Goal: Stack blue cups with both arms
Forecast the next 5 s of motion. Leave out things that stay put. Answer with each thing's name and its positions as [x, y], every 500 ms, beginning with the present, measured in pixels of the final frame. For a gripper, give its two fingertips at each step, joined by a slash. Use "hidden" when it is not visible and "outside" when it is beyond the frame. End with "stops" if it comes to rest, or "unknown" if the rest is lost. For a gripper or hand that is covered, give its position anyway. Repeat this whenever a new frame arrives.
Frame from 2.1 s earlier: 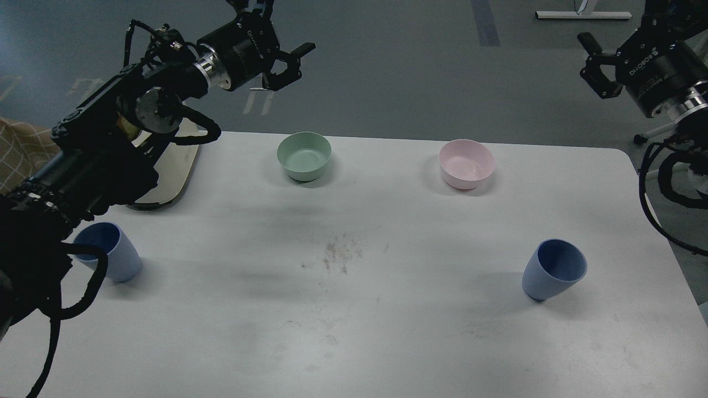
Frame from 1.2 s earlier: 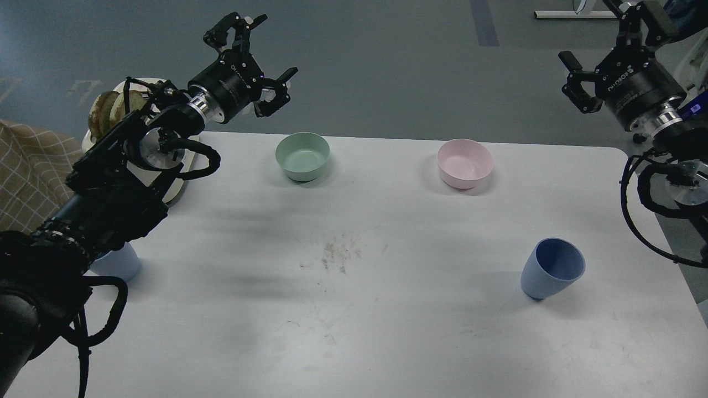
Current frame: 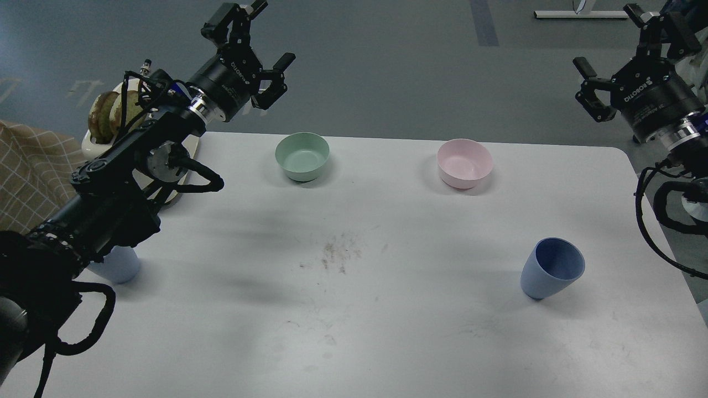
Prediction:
blue cup: [107, 252] [107, 252] [107, 252] [107, 252] [107, 252] [107, 252] [107, 252] [109, 252] [112, 252] [127, 247] [227, 212]
robot's left gripper: [269, 4]/[295, 53] [267, 18]/[292, 69] [267, 20]/[280, 70] [215, 36]/[202, 67] [167, 127]/[136, 130] [148, 210]/[111, 201] [113, 238]/[75, 230] [110, 236]/[76, 232] [96, 241]/[96, 241] [104, 241]/[104, 241] [206, 193]/[206, 193]
robot's right gripper: [635, 5]/[583, 55] [637, 14]/[587, 62] [644, 17]/[593, 65] [645, 22]/[594, 70] [638, 33]/[591, 80] [646, 32]/[597, 80] [650, 35]/[601, 82] [645, 41]/[598, 88] [647, 46]/[600, 92] [648, 45]/[600, 92] outside/[608, 30]

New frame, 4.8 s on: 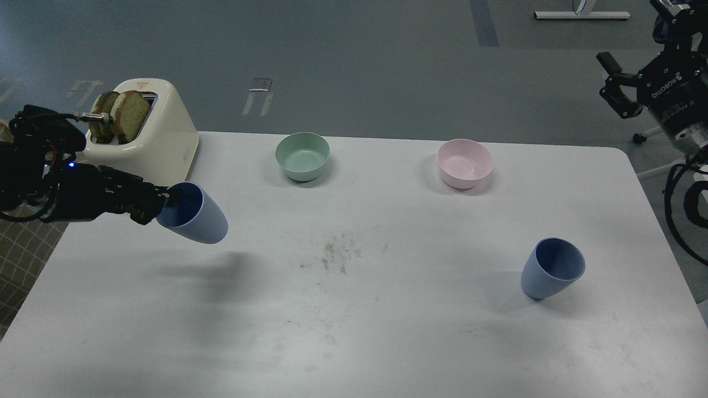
blue cup: [193, 213] [306, 209] [336, 243] [348, 251] [359, 258] stops
robot's left gripper: [172, 202]/[172, 202] [291, 190]/[291, 190] [333, 223]/[333, 223] [353, 238]/[353, 238] [360, 252]/[354, 228] [394, 206]/[375, 164] [371, 33]/[346, 54] outside outside/[298, 48] stops
robot's right gripper: [659, 3]/[606, 54] outside outside outside outside outside outside outside/[698, 22] outside outside outside

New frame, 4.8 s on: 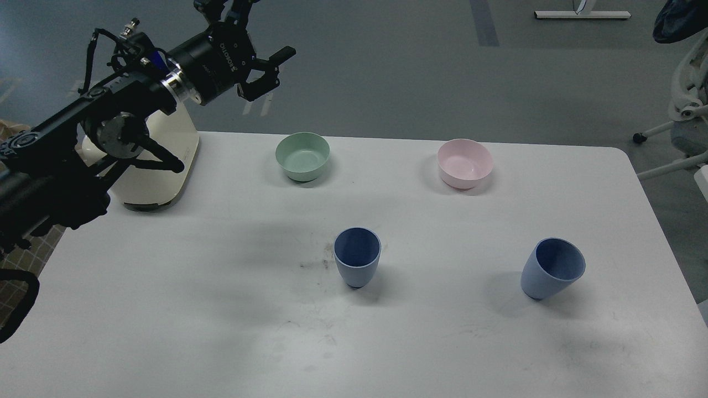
blue cup: [552, 269] [552, 269] [552, 269] [552, 269] [552, 269] [552, 269] [552, 269] [552, 269] [550, 270] [532, 229] [482, 160]
robot's left gripper: outside/[295, 47] outside/[296, 52] [280, 3]/[298, 60] [297, 23]/[314, 77] [302, 28]/[318, 81] [299, 33]/[315, 86] [304, 39]/[319, 92] [302, 39]/[318, 91] [296, 40]/[313, 92] [292, 40]/[310, 92] [286, 38]/[305, 90]
robot's right gripper: outside outside [634, 214]/[665, 221] [614, 267]/[649, 260] [591, 247]/[624, 242] [564, 206]/[598, 194] [560, 239]/[592, 218] [559, 259]/[589, 238] [552, 265]/[560, 259] [556, 259]/[556, 259] [501, 146]/[501, 146]

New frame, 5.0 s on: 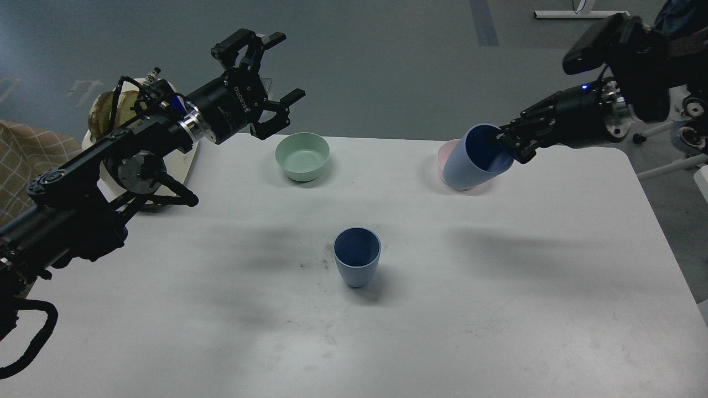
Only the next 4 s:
blue cup: [478, 157] [403, 196] [362, 218] [361, 222] [362, 231] [360, 242] stops
robot's left gripper: [286, 37]/[304, 89] [275, 31]/[295, 84] [271, 33]/[291, 85] [267, 30]/[288, 82] [263, 30]/[284, 82] [258, 29]/[280, 81] [241, 36]/[263, 86] [235, 45]/[261, 89] unknown
robot's right gripper: [496, 144]/[496, 144] [383, 174]/[383, 174] [364, 201]/[364, 201] [363, 203]/[363, 203] [362, 215]/[368, 198] [360, 119]/[391, 84] outside outside/[542, 12] unknown

